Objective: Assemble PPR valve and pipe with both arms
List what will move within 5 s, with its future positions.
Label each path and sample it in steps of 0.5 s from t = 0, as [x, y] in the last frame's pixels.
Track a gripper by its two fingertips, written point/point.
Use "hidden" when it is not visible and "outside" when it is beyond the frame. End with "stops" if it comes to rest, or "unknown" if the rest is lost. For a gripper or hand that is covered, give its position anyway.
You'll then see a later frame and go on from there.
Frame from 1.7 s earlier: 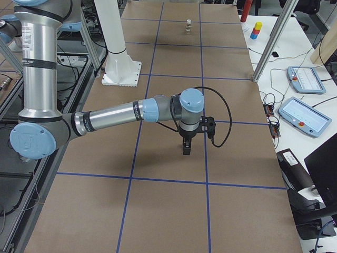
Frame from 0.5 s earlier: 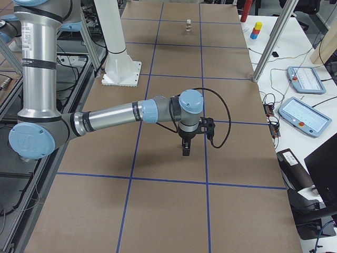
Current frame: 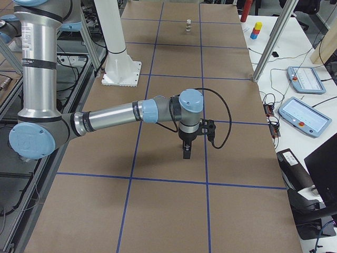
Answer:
white PPR valve: [189, 25] [189, 25] [189, 25] [189, 25] [189, 25] [189, 25] [189, 25] [190, 24] [191, 32] [191, 42] [192, 53]
robot's left gripper: outside outside/[184, 3] [185, 9]/[184, 13] [186, 18]/[186, 22] [186, 20]/[186, 24] [187, 21]/[187, 25] [187, 22]/[187, 25] [188, 22]/[187, 24] [194, 19]/[194, 21] [190, 33]/[190, 35] [191, 48]/[191, 51]
robot's right gripper: [186, 140]/[186, 157] [187, 140]/[187, 157] [187, 138]/[187, 155] [187, 137]/[187, 154] [187, 137]/[187, 154] [187, 137]/[188, 153] [187, 136]/[188, 153] [187, 135]/[188, 152] [188, 135]/[190, 152] [187, 134]/[189, 150] [187, 131]/[190, 147]

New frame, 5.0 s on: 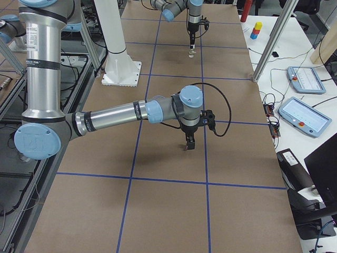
white PPR valve: [192, 52] [196, 61] [198, 68] [197, 70] stops
robot's left gripper: [190, 47]/[190, 50] [196, 58]/[197, 61] [196, 66]/[196, 69] [195, 67]/[195, 70] [194, 68]/[194, 71] [193, 68]/[194, 71] [193, 68]/[194, 71] [193, 67]/[194, 72] [196, 61]/[197, 66] [194, 46]/[194, 51] [193, 38]/[193, 43]

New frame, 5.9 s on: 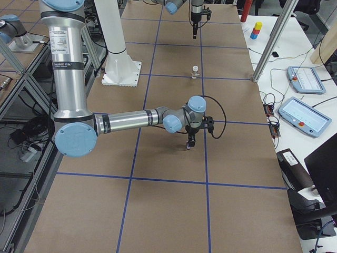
small metal pipe fitting: [188, 147] [188, 147] [188, 147] [188, 147] [188, 146] [188, 146] [191, 137] [200, 114] [203, 95] [200, 80] [197, 65]
robot's left gripper: [194, 35]/[193, 40] [194, 35]/[193, 40] [194, 35]/[193, 40] [194, 35]/[193, 40] [194, 35]/[193, 40] [194, 35]/[193, 40] [194, 35]/[193, 40] [193, 33]/[192, 37] [192, 29]/[190, 34] [192, 24]/[190, 29] [193, 22]/[190, 27]
robot's right gripper: [190, 133]/[190, 145] [190, 135]/[191, 146] [189, 136]/[190, 147] [189, 137]/[190, 147] [189, 138]/[190, 147] [189, 139]/[189, 147] [190, 138]/[190, 142] [200, 118]/[200, 122] [205, 83]/[204, 86] [201, 64]/[200, 67] [198, 58]/[198, 61]

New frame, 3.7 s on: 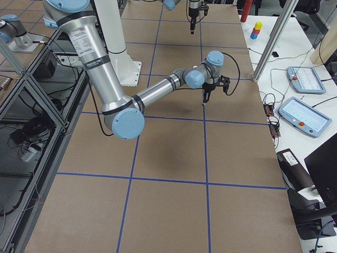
small metal pipe fitting: [204, 103] [201, 88] [199, 72] [197, 62] stops
robot's left gripper: [192, 31]/[191, 35] [192, 27]/[190, 32] [193, 22]/[190, 27] stops
robot's right gripper: [205, 99]/[205, 103] [204, 71]/[203, 74] [199, 60]/[198, 63] [198, 58]/[197, 61] [197, 60]/[196, 63] [197, 61]/[196, 63] [197, 62]/[196, 64] stops

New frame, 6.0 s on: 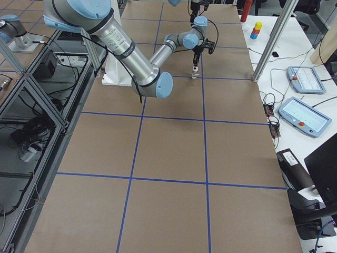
robot's left gripper: [193, 22]/[190, 28] [193, 22]/[190, 28] [193, 22]/[191, 27] [193, 20]/[190, 25] [193, 13]/[190, 18] [193, 4]/[189, 7] [191, 1]/[187, 4] outside/[188, 3] stops
robot's right gripper: [197, 63]/[196, 66] [197, 62]/[195, 67] [197, 57]/[194, 66] [193, 67]/[191, 77] [194, 93]/[195, 105] [194, 129]/[196, 143] [192, 144]/[193, 162] [191, 148]/[193, 165] [192, 147]/[193, 165] [193, 146]/[195, 163] [195, 145]/[196, 162]

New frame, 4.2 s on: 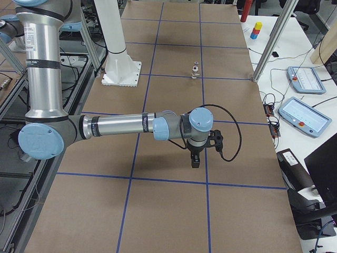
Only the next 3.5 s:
robot's right gripper: [192, 147]/[194, 164] [194, 145]/[195, 163] [195, 145]/[196, 162] [198, 143]/[198, 161] stops

